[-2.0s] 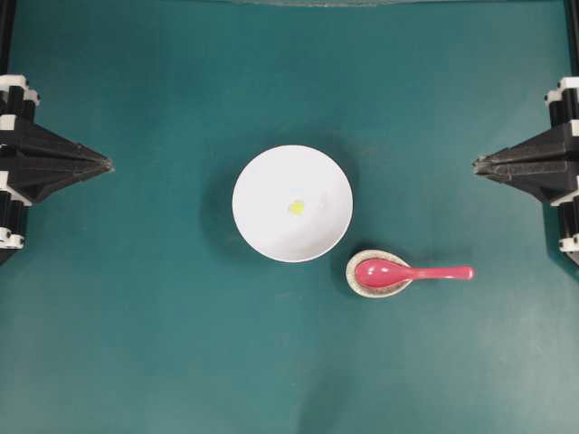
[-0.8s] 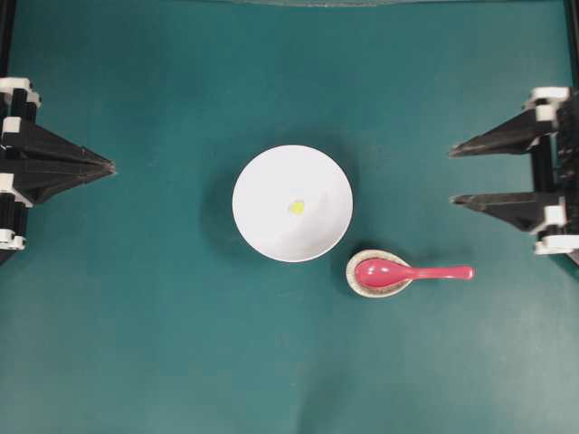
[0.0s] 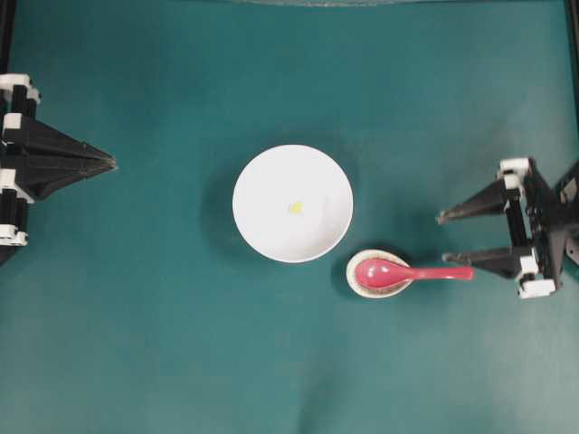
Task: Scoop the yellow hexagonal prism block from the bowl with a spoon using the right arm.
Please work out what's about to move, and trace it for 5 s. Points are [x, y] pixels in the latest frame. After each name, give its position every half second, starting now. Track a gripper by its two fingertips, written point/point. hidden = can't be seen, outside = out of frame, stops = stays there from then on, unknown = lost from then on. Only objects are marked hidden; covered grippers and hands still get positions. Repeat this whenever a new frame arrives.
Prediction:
red spoon: [410, 273] [410, 273] [410, 273] [410, 273] [410, 273] [410, 273] [410, 273] [412, 262] [401, 225] [377, 199] [351, 197]
robot's right gripper: [458, 268]/[447, 209] [441, 295]/[431, 240] [430, 298]/[424, 244] [429, 297]/[424, 244] [428, 296]/[423, 246] [425, 294]/[420, 251] [427, 289]/[423, 256] [431, 280]/[427, 246] [417, 242]/[415, 206] [392, 207]/[394, 172] [361, 210]/[363, 177]

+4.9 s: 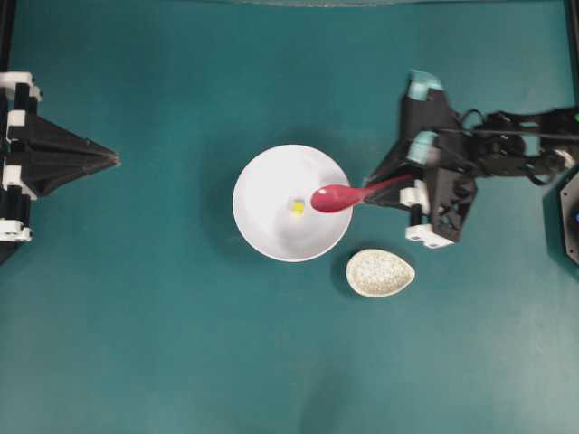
red spoon: [356, 194] [333, 204] [332, 204] [329, 204] [319, 200] [304, 193] [292, 192] [281, 193] [281, 196] [288, 199] [303, 191]
yellow hexagonal block: [296, 208] [296, 208] [296, 208] [294, 207] [286, 204] [271, 197] [258, 195] [249, 195] [248, 197] [257, 199] [268, 190]
robot's right gripper: [370, 207]/[372, 174] [352, 217]/[353, 186] [351, 216]/[352, 185] [348, 215]/[350, 185] [335, 215]/[337, 185] [313, 202]/[316, 172] [302, 202]/[305, 171] [293, 202]/[296, 171] [292, 207]/[296, 176] [301, 212]/[305, 180] [313, 210]/[318, 177]

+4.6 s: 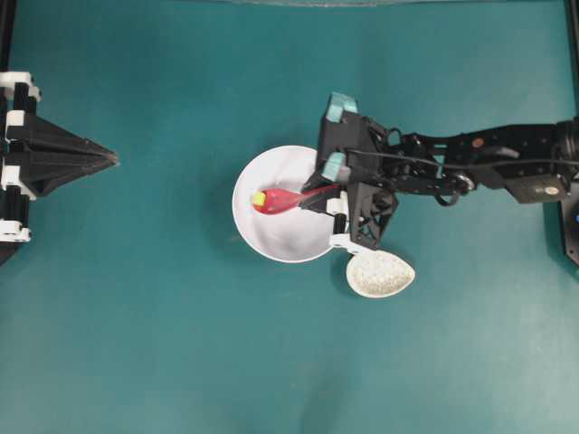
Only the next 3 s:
red spoon: [289, 199] [306, 189] [323, 179] [337, 171] [342, 170] stops
yellow hexagonal block: [259, 199] [270, 188] [282, 176] [292, 167] [296, 165] [296, 168] [295, 170]
robot's right gripper: [303, 212]/[307, 181] [316, 208]/[321, 175] [336, 196]/[341, 161] [354, 191]/[358, 154] [357, 190]/[361, 152] [357, 191]/[360, 153] [357, 195]/[360, 156]

